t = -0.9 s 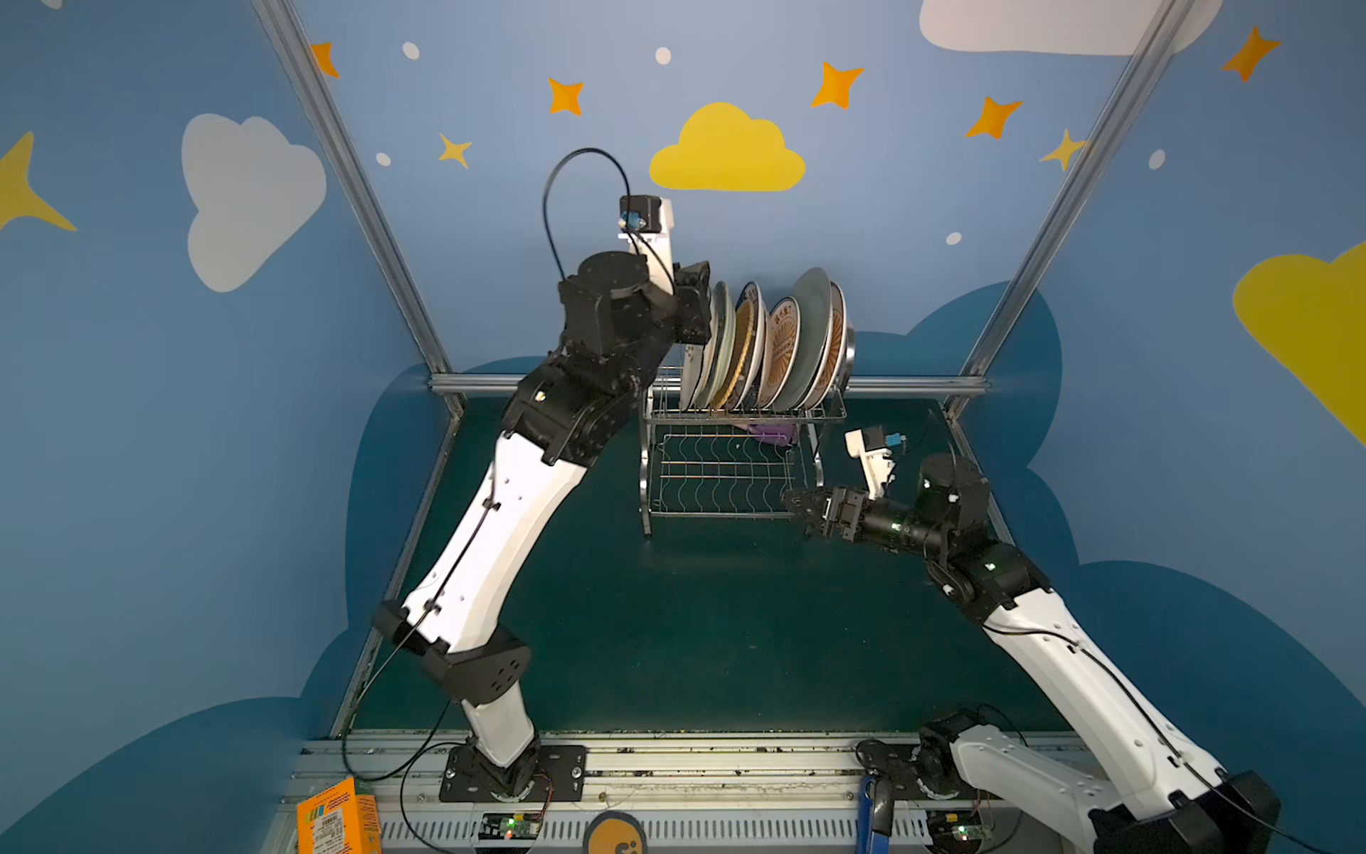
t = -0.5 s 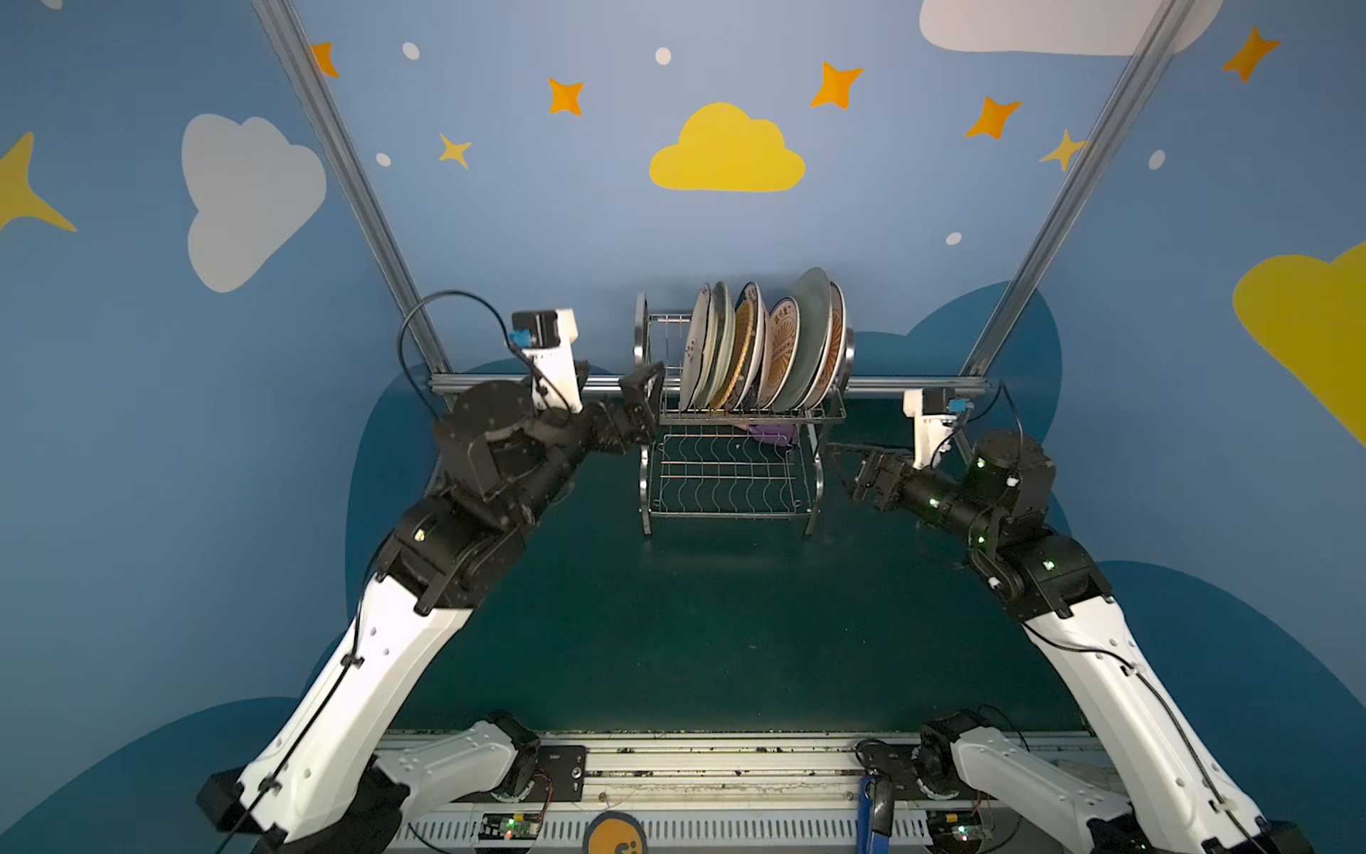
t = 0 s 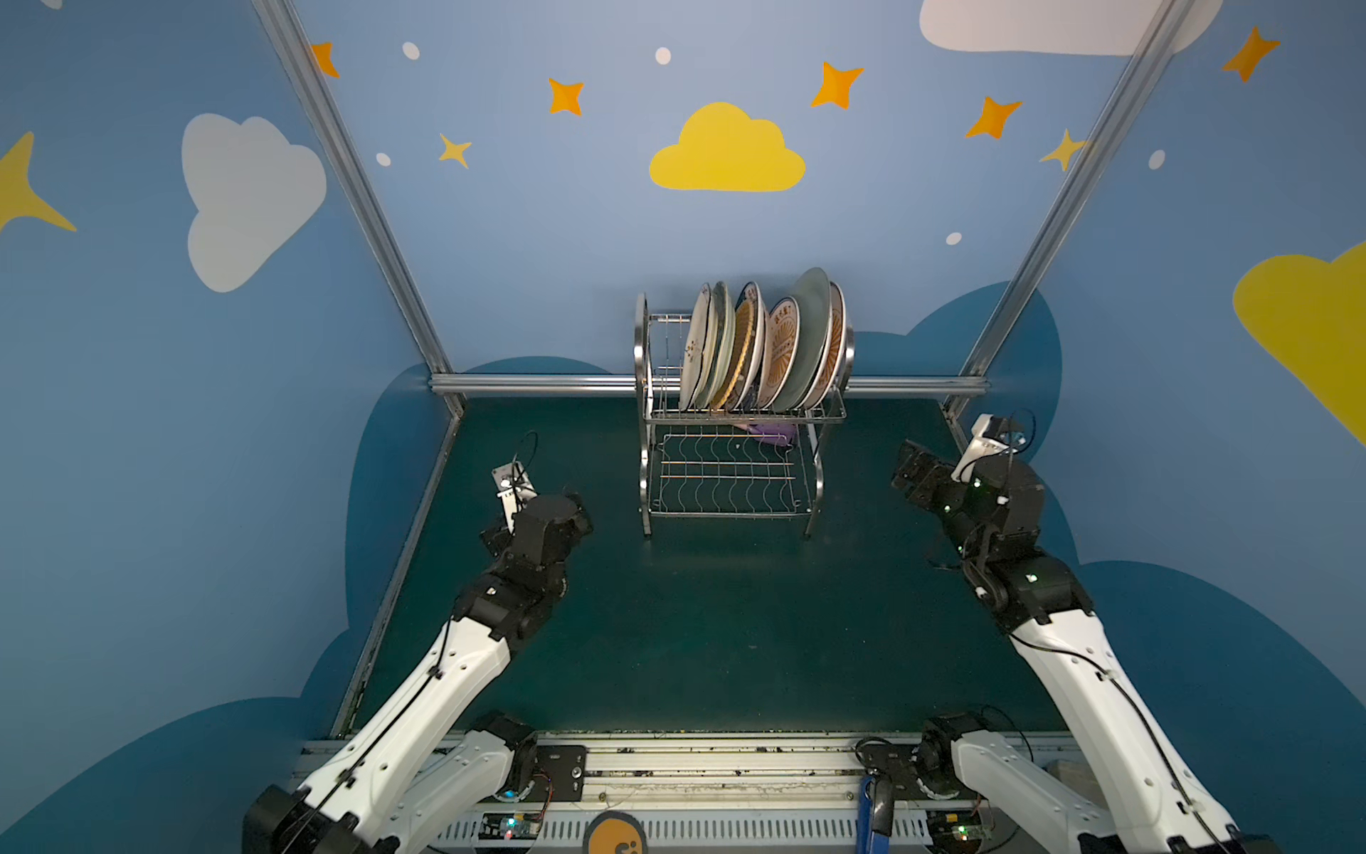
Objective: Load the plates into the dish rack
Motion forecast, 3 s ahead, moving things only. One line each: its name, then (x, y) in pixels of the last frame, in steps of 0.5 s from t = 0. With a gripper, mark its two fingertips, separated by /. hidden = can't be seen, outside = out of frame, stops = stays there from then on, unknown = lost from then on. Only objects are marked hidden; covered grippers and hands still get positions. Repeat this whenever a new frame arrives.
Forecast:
robot's left gripper: (507, 516)/(565, 494) (484, 538)/(537, 516) (500, 538)/(553, 524) stops
robot's right gripper: (904, 446)/(955, 467) (902, 513)/(952, 532) (892, 520)/(941, 532) (873, 519)/(920, 526) stops

